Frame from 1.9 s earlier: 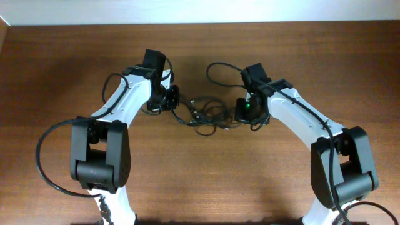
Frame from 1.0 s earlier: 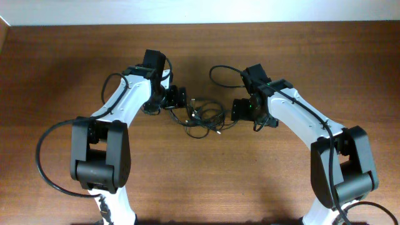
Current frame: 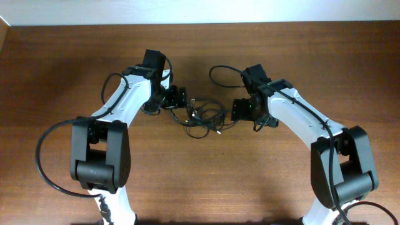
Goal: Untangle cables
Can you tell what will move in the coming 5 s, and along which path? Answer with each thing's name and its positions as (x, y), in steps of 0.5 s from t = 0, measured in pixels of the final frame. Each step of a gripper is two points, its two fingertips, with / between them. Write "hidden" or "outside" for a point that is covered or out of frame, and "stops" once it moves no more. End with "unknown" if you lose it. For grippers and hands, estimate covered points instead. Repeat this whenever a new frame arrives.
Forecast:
thin black cable: (204, 118) (204, 118) (204, 118) (202, 119) (198, 121) (198, 121) (198, 121) (197, 120) (197, 120) (197, 120) (201, 119)
black cable bundle: (200, 116) (200, 116) (200, 116) (198, 117) (193, 117) (193, 115) (193, 115) (192, 114) (190, 113) (190, 112) (194, 111)
robot's left gripper: (160, 108)/(186, 104) (160, 108)/(186, 104) (165, 107)/(181, 104) (165, 106)/(182, 103) (165, 106)/(182, 103) (165, 106)/(182, 103) (165, 106)/(182, 103) (165, 106)/(182, 103) (165, 105)/(180, 103) (165, 104)/(165, 104) (170, 106)/(170, 106)
robot's right gripper: (236, 117)/(263, 121) (236, 115)/(263, 119) (226, 105)/(245, 107) (219, 106)/(225, 105) (210, 112)/(222, 111) (216, 114)/(231, 115) (208, 109)/(219, 111) (206, 122)/(206, 122) (205, 126)/(205, 126) (207, 125)/(207, 125) (209, 122)/(209, 122)

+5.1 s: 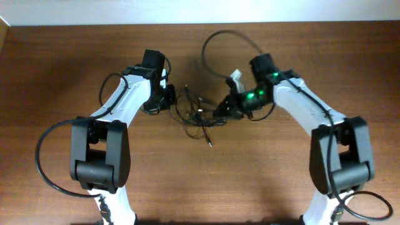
thin black cable: (202, 119) (214, 111) (231, 108) (222, 128) (212, 127) (211, 127) (208, 128) (201, 119) (195, 107) (216, 93) (240, 109)
black cable bundle: (194, 111) (194, 108) (193, 109) (196, 120) (197, 122) (197, 122) (196, 123) (190, 116) (186, 111) (188, 108) (193, 109)
robot's left gripper: (169, 106)/(169, 106) (166, 106)/(166, 106) (156, 107)/(156, 107) (156, 107)/(157, 107) (153, 108)/(161, 105) (147, 110)/(172, 100) (147, 110)/(172, 100) (146, 110)/(171, 101) (164, 104)/(164, 104) stops
robot's right gripper: (213, 116)/(213, 116) (225, 102)/(225, 102) (265, 79)/(265, 79) (237, 117)/(237, 117) (221, 108)/(242, 112) (200, 99)/(219, 98) (183, 127)/(191, 126) (188, 125)/(189, 125) (165, 88)/(166, 88) (220, 53)/(220, 53) (363, 69)/(363, 70)

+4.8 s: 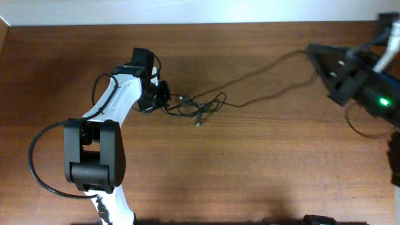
thin black cable: (250, 88) (224, 141) (224, 141) (224, 141) (222, 143) (221, 145) (221, 145) (223, 146) (215, 124) (250, 109) (317, 112)
black cable bundle: (193, 106) (193, 114) (193, 114) (193, 114) (190, 118) (189, 121) (188, 120) (187, 119) (188, 123) (189, 126) (187, 130)
robot's left gripper: (166, 104)/(166, 104) (164, 104)/(164, 104) (164, 104)/(164, 104) (163, 104)/(165, 104) (163, 104)/(165, 104) (163, 104)/(165, 104) (163, 104)/(165, 104) (163, 104)/(165, 104) (163, 104)/(165, 104) (163, 104)/(165, 103) (152, 109)/(176, 99)
robot's right gripper: (311, 49)/(311, 49) (343, 87)/(355, 103) (250, 111)/(267, 119) (202, 132)/(219, 123) (197, 141)/(212, 132) (204, 141)/(207, 139) (201, 140)/(210, 135) (202, 139)/(206, 137) (188, 110)/(188, 110) (247, 90)/(247, 90) (274, 84)/(274, 84)

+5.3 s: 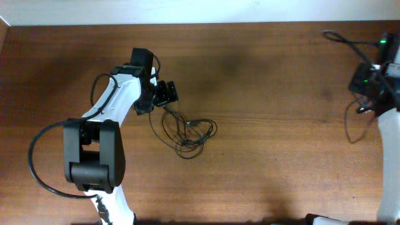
thin black cable: (360, 116) (359, 128) (352, 127) (351, 124) stops
black cable bundle: (185, 133) (185, 133) (185, 133) (185, 133) (185, 133) (186, 132) (189, 131) (186, 133) (189, 132) (189, 125) (187, 120)
robot's left gripper: (152, 109)/(176, 99) (152, 109)/(176, 99) (152, 109)/(176, 99) (152, 108)/(176, 99) (152, 108)/(176, 99) (152, 108)/(176, 99) (171, 102)/(171, 102) (176, 116)/(190, 118) (190, 147)/(190, 147) (189, 128)/(198, 130) (191, 122)/(192, 122)
robot's right gripper: (372, 80)/(372, 80) (363, 104)/(363, 104) (331, 90)/(354, 102) (269, 102)/(295, 107) (279, 82)/(308, 85) (279, 106)/(308, 109) (219, 121)/(241, 128) (210, 122)/(231, 128) (222, 115)/(242, 124) stops

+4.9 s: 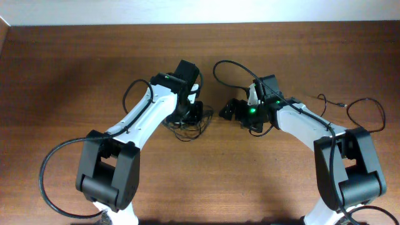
black cable bundle: (188, 121) (181, 116) (181, 119) (181, 122) (181, 125) (179, 126) (182, 127) (198, 130) (201, 131) (201, 134) (204, 134)
robot's left gripper: (190, 123)/(198, 123) (186, 121)/(186, 121) (183, 105)/(187, 106) (182, 128)/(183, 128) (177, 106)/(177, 106) (174, 110)/(175, 109) (176, 111)/(177, 110) (177, 111)/(178, 111) (181, 112)/(182, 111) stops
robot's right gripper: (222, 115)/(242, 124) (222, 115)/(242, 124) (222, 115)/(242, 124) (222, 115)/(242, 124) (222, 115)/(242, 124) (211, 105)/(221, 108) (208, 112)/(208, 112) (227, 110)/(227, 110) (200, 105)/(200, 105) (216, 109)/(216, 109) (220, 101)/(220, 101)

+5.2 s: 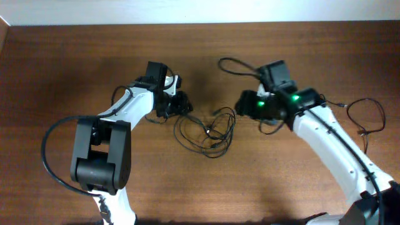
robot's left gripper: (181, 111)/(192, 109) (194, 128)/(207, 131) (209, 125)/(220, 131) (200, 126)/(210, 132) (204, 131)/(214, 140) (201, 132)/(208, 137) (208, 130)/(218, 140) (213, 130)/(215, 132) (210, 129)/(210, 129) (210, 130)/(210, 130) (192, 116)/(192, 116)
robot's right gripper: (237, 106)/(254, 112) (249, 125)/(276, 138) (260, 137)/(287, 149) (259, 136)/(287, 147) (259, 136)/(287, 148) (259, 135)/(286, 146) (259, 134)/(286, 146) (257, 134)/(284, 145) (236, 116)/(249, 122) (228, 114)/(236, 116) (252, 121)/(252, 121)

